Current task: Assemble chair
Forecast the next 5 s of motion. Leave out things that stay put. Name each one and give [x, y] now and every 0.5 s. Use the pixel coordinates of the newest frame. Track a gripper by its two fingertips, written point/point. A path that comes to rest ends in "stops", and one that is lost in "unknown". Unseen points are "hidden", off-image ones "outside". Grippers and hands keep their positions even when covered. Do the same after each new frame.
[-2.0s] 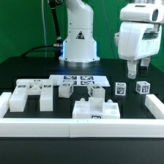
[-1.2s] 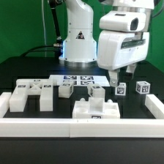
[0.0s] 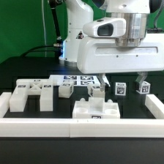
white chair seat: [96, 110] [96, 110] [96, 110] [96, 110] [94, 111] [94, 111] [108, 111] [123, 112] [131, 112] stops
gripper: [107, 92]/[133, 90] [101, 96]/[131, 96] [100, 107]/[129, 106] [99, 113]/[127, 113] [111, 113]/[116, 113] [113, 113]/[114, 113] [123, 113]/[124, 113] [140, 114]/[142, 114] [149, 113]/[151, 113] [140, 113]/[150, 113] [123, 98]/[150, 97]

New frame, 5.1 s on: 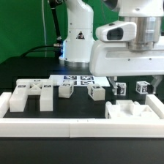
white chair leg: [96, 92] [96, 92] [96, 92] [96, 92] [96, 92] [96, 92] [96, 92] [95, 92] [97, 90] [102, 84] [107, 82]
gripper: [120, 94]/[147, 93] [114, 90]/[141, 89] [99, 91]/[124, 90] [95, 90]/[120, 89] [87, 90]/[110, 89] [86, 92]/[109, 90] [86, 95]/[109, 93] [89, 95]/[103, 94] [92, 95]/[102, 95] [99, 84]/[109, 84] [101, 84]/[112, 84]

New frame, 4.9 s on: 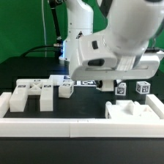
white chair leg: [106, 84] [112, 77] [118, 76] [128, 74] [144, 71] [157, 72] [162, 79] [159, 84] [157, 89] [155, 94] [154, 97]
gripper: [100, 86]/[112, 85] [106, 75]/[118, 74] [109, 77]/[121, 76] [126, 66]/[139, 66] [131, 64]/[144, 64] [156, 63]/outside [158, 68]/outside [156, 72]/outside [150, 78]/[163, 78] [151, 82]/[163, 81] [150, 85]/[162, 85]

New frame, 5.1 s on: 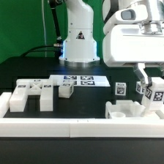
white chair seat: [131, 113] [131, 113] [132, 113] [132, 113] [132, 113] [132, 113] [132, 113] [132, 113] [132, 113] [135, 113] [137, 113]
white chair leg: [154, 98] [153, 100] [154, 101] [154, 101] [154, 101] [154, 101] [154, 101] [154, 101] [153, 101] [155, 102] [156, 102]
gripper: [150, 86]/[162, 85] [150, 89]/[162, 88] [150, 89]/[162, 89] [144, 90]/outside [140, 85]/outside [141, 87]/outside [143, 90]/outside [141, 92]/outside [148, 91]/[160, 90] [148, 91]/[163, 91] [151, 91]/outside

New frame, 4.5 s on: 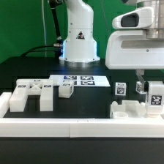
white chair seat: [135, 113] [137, 113] [138, 113] stops
white chair leg: [155, 102] [156, 102] [158, 102] stops
gripper: [148, 91]/[163, 91] [151, 91]/outside [154, 90]/outside [156, 90]/outside [147, 89]/outside [147, 91]/outside [147, 92]/outside [155, 92]/outside [153, 92]/outside [152, 92]/outside [152, 91]/outside

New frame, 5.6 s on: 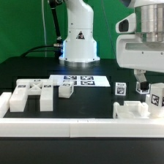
gripper: [149, 91]/outside [144, 90]/outside [144, 92]/outside [146, 92]/outside [154, 91]/outside [153, 91]/outside [153, 91]/outside [153, 90]/outside [147, 89]/outside [147, 90]/outside [146, 92]/outside

